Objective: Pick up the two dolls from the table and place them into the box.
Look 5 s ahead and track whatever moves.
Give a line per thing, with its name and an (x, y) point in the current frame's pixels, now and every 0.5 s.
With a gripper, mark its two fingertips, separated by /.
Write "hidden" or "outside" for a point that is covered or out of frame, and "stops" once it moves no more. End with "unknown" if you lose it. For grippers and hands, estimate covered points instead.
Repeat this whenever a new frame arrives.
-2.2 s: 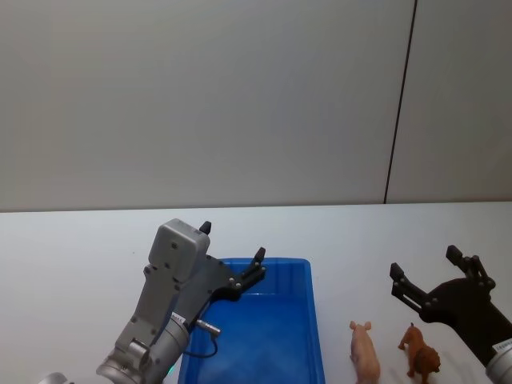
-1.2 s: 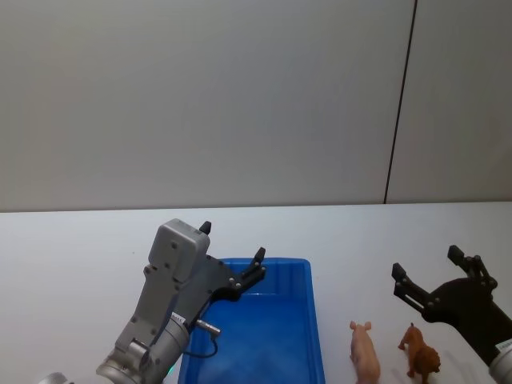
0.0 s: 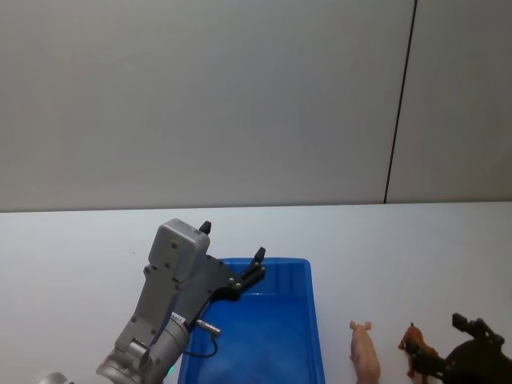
brown toy cow: (420, 354) (420, 354) (420, 352) (410, 334) (388, 293) (357, 263) (294, 304) (242, 350) stops
right gripper: (410, 345)/(456, 318) (404, 357)/(445, 335) (406, 361)/(437, 344) (402, 345)/(426, 331) (379, 307)/(404, 292) (349, 280)/(376, 264) (311, 294)/(341, 272) (294, 308)/(331, 279) (318, 329)/(356, 301) (342, 351)/(382, 323) (355, 365)/(393, 342)

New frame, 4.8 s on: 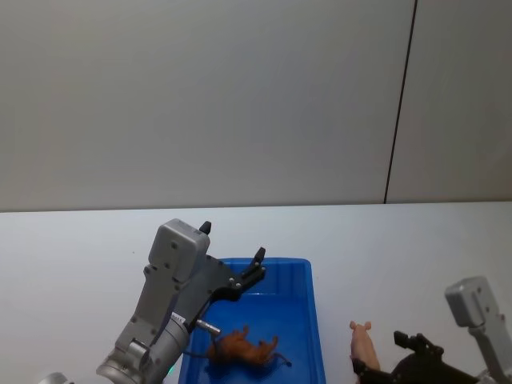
pink toy pig: (365, 354) (365, 354) (366, 338) (356, 290) (322, 270) (262, 315) (250, 323) stops
left gripper: (208, 223)/(262, 250) (208, 223)/(262, 250) (208, 223)/(262, 250) (208, 223)/(262, 250) (208, 223)/(262, 250) (208, 223)/(262, 250) (208, 223)/(262, 250) (207, 224)/(262, 250) (184, 236)/(239, 262) (130, 283)/(188, 308) (106, 326)/(162, 350)
right gripper: (356, 363)/(398, 336) (354, 369)/(386, 352) (362, 354)/(383, 343) (352, 307)/(373, 295) (321, 281)/(345, 267) (280, 291)/(312, 271) (290, 292)/(328, 267) (327, 295)/(366, 268) (346, 296)/(385, 269) (350, 297)/(389, 270) (351, 297)/(390, 270)

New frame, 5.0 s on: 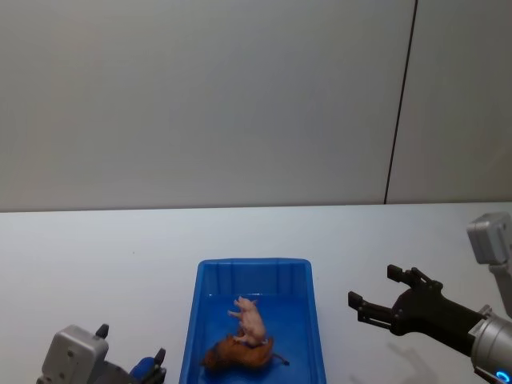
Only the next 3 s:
blue toy figure: (146, 374) (146, 374) (146, 374) (146, 374) (157, 363) (182, 338) (207, 312)
left gripper: (106, 326)/(162, 350) (113, 340)/(163, 364) (120, 355)/(164, 378) (132, 358)/(167, 378) (153, 333)/(181, 353) (180, 280)/(210, 305) (208, 228)/(240, 256)

